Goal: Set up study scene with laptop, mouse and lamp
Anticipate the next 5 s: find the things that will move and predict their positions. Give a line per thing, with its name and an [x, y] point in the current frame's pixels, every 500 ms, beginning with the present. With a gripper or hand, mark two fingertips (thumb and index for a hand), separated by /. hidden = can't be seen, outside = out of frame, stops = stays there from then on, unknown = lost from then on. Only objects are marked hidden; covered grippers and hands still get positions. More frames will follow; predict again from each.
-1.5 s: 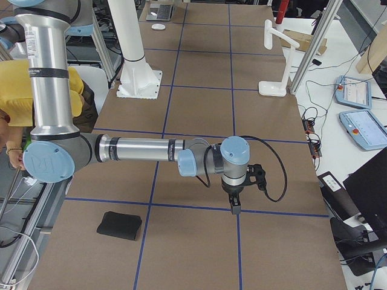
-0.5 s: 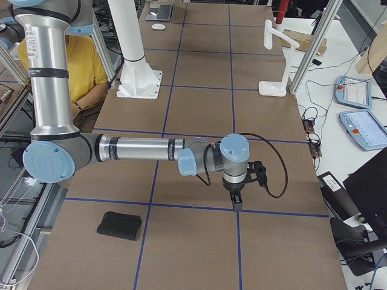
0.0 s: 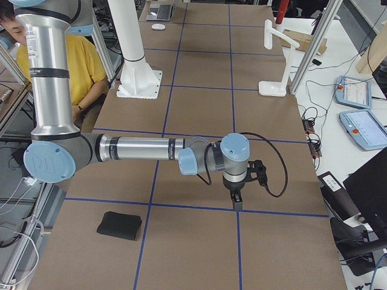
green-handled reacher tool: [51, 169] [56, 171] [61, 172] [64, 168] [65, 163] [65, 166] [64, 169] [64, 172] stops
hand on the right: [71, 117]/[70, 123] [72, 118]/[73, 126] [74, 119]/[76, 129] [81, 115]/[85, 122] [91, 110]/[95, 114] [86, 112]/[90, 118] [80, 116]/[84, 124] [74, 119]/[78, 130] stops
robot's right gripper: [232, 186]/[236, 207] [232, 186]/[238, 206] [233, 185]/[238, 206] [231, 186]/[236, 207] [229, 191]/[233, 212] [228, 193]/[231, 214] stops

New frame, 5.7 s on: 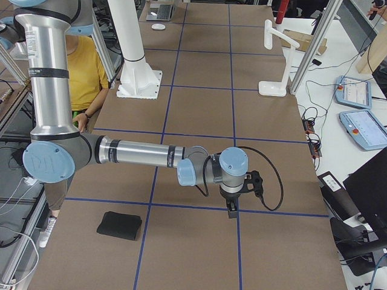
grey laptop: [161, 11] [164, 11] [169, 11] [182, 13] [196, 15] [207, 22] [216, 35] [221, 48] [221, 60] [223, 68] [224, 75]
hand on the left: outside outside outside outside outside [69, 47]/[71, 42] [72, 61]/[71, 58] [74, 68]/[72, 66] stops
robot's left gripper: outside outside outside outside outside outside outside [234, 14]/[235, 14] [237, 28]/[238, 28] [241, 44]/[241, 44] [239, 52]/[239, 52]

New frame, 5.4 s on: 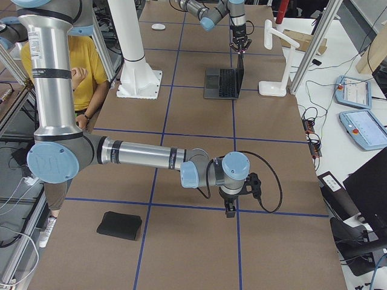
green-handled reacher tool: [64, 172] [64, 172] [64, 172] [64, 172] [71, 156] [77, 142] stops
hand on the left: [75, 71]/[73, 69] outside outside outside outside outside outside [51, 45]/[54, 40] [62, 44]/[67, 39] [73, 43]/[81, 39] [81, 49]/[89, 46]
robot's left gripper: [239, 56]/[240, 56] [241, 56]/[243, 55] [235, 55]/[246, 52] [216, 41]/[230, 39] [203, 29]/[212, 31] [204, 19]/[207, 24] [214, 0]/[212, 6] outside outside stops
robot's right gripper: [225, 192]/[228, 213] [225, 192]/[228, 213] [225, 192]/[228, 213] [226, 190]/[229, 211] [224, 187]/[226, 208] [207, 185]/[207, 206] [188, 188]/[187, 209] [173, 197]/[169, 218] [161, 232]/[148, 254] [156, 237]/[138, 256] [162, 237]/[140, 250]

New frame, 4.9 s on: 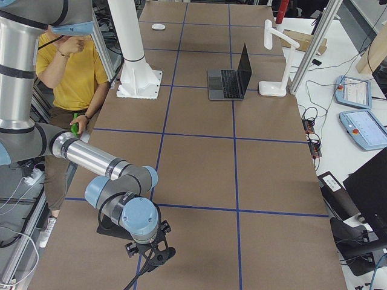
hand on the left: [82, 42]/[91, 38] [80, 69]/[84, 69] [78, 96]/[78, 99] [74, 110]/[73, 114] [66, 92]/[69, 91] [60, 76]/[65, 71] outside outside outside [70, 60]/[82, 62] [73, 60]/[83, 62]
robot's right gripper: [162, 237]/[140, 251] [162, 239]/[139, 250] [168, 237]/[143, 246] [167, 240]/[143, 242] [162, 244]/[138, 243] [166, 232]/[145, 230] [160, 233]/[142, 229] [144, 235]/[127, 232] [138, 236]/[121, 232] stops

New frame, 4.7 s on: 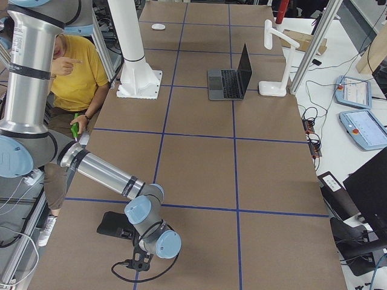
hand on the left: [70, 60]/[82, 62] [76, 59]/[84, 62] [81, 58]/[87, 62] [79, 80]/[82, 86] [71, 119]/[71, 127] [75, 117]/[71, 129] [79, 113]/[73, 127] stops
robot's right gripper: [137, 236]/[120, 232] [137, 237]/[120, 233] [136, 243]/[119, 242] [137, 241]/[119, 239] [136, 239]/[119, 237] [133, 237]/[118, 235] [136, 231]/[127, 229] [141, 212]/[141, 212] [135, 218]/[135, 218] [134, 232]/[127, 231] [134, 233]/[126, 232]

